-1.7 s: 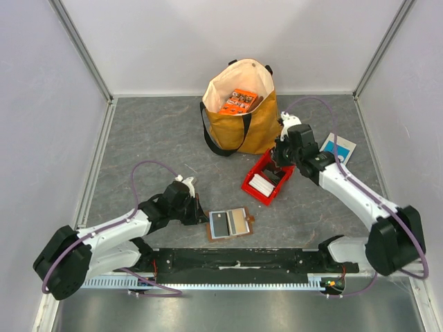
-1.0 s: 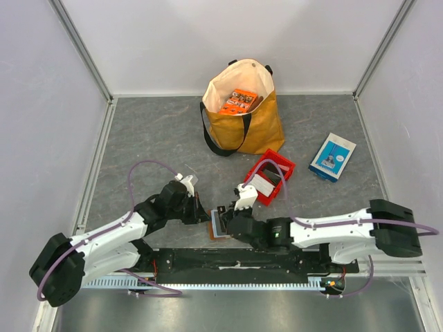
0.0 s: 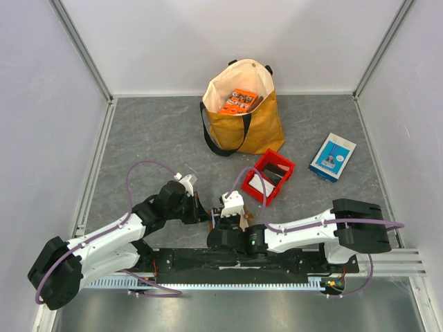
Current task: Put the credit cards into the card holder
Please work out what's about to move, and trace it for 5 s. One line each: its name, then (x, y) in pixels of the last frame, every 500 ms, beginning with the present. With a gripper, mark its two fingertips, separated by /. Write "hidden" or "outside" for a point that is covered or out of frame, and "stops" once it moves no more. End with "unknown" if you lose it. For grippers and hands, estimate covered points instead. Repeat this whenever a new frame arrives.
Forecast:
black credit card: (217, 217) (224, 215) (232, 214) (234, 215) (233, 218) (232, 222) stops
robot's right gripper: (216, 215)/(216, 215) (217, 214)/(217, 214) (236, 207)/(236, 207) (225, 213)/(225, 213) (228, 219)/(228, 219) (226, 219)/(226, 219) (228, 219)/(228, 219) (226, 219)/(226, 219) (227, 221)/(227, 221) (223, 221)/(223, 221) (220, 224)/(223, 224)

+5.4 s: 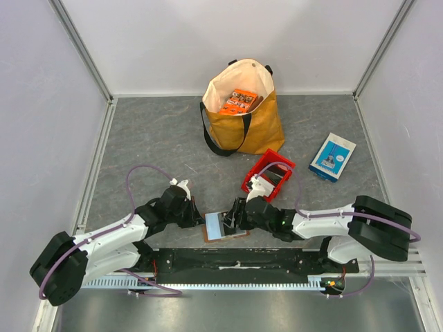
black credit card: (230, 223) (224, 225) (216, 227) stops
robot's right gripper: (223, 220)/(232, 220) (216, 224)/(224, 224) (216, 226)/(221, 225) (240, 174)/(256, 171) (252, 183)/(266, 177) (251, 184)/(262, 179) (256, 181)/(261, 179) (262, 174)/(262, 174) (264, 176)/(264, 176) (266, 182)/(266, 182) (272, 160)/(272, 160)

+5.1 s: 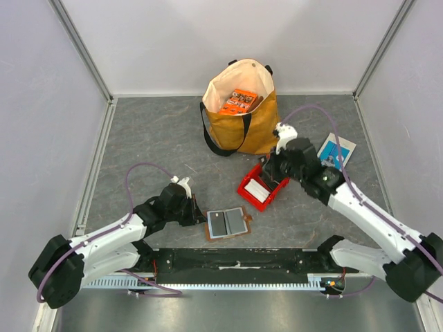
black credit card: (267, 169) (222, 217) (215, 216) (213, 215) (214, 216) (215, 216) hidden hidden (222, 216) (227, 222) (227, 223)
robot's right gripper: (264, 167)/(264, 167) (220, 219)/(220, 219) (212, 215)/(212, 215) (210, 214)/(210, 214) (212, 214)/(212, 214) (212, 216)/(212, 216) (221, 214)/(221, 214) (234, 210)/(234, 210) (223, 213)/(223, 213) (226, 221)/(226, 221) (223, 221)/(223, 221)

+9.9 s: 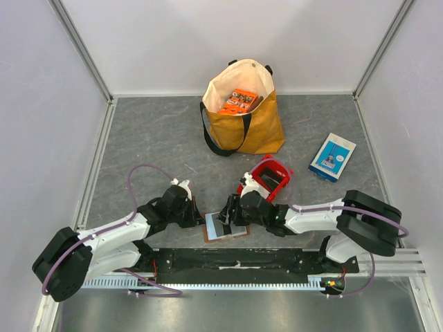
brown card holder: (226, 225) (226, 225) (225, 225) (223, 223) (223, 226) (219, 226) (216, 225) (219, 226) (222, 227) (227, 228) (228, 228)
black credit card: (222, 225) (218, 225) (215, 226) (214, 223) (215, 223) (211, 221) (208, 221) (211, 220) (215, 220) hidden hidden
robot's left gripper: (205, 222)/(205, 222) (205, 222)/(205, 222) (205, 222)/(205, 222) (202, 220)/(202, 220) (204, 215)/(204, 215) (207, 211)/(207, 211) (202, 211)/(202, 211) (199, 211)/(199, 211) (207, 210)/(207, 210) (221, 215)/(223, 215) (232, 224)/(232, 224)
robot's right gripper: (218, 217)/(228, 217) (214, 221)/(223, 220) (214, 223)/(220, 223) (214, 221)/(225, 217) (238, 224)/(248, 214) (237, 228)/(244, 217) (235, 237)/(241, 227) (232, 233)/(233, 232) (235, 228)/(235, 227) (237, 227)/(237, 227) (234, 223)/(234, 223)

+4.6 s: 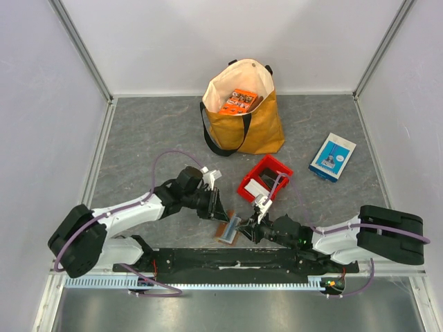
robot's left gripper: (227, 220)/(228, 220) (231, 226)/(231, 226) (230, 230)/(230, 230) (224, 223)/(225, 223) (223, 229)/(224, 229) (226, 230)/(226, 230) (223, 231)/(226, 230) (219, 231)/(227, 230) (221, 235)/(226, 234) (226, 236)/(227, 236) (220, 234)/(228, 233)
robot's right gripper: (236, 226)/(236, 226) (233, 224)/(234, 223) (231, 233)/(235, 227) (240, 219)/(243, 218) (248, 238)/(248, 238) (246, 230)/(246, 230) (246, 228)/(246, 228) (241, 230)/(241, 230) (239, 228)/(239, 228) (240, 223)/(240, 223) (249, 228)/(249, 228)

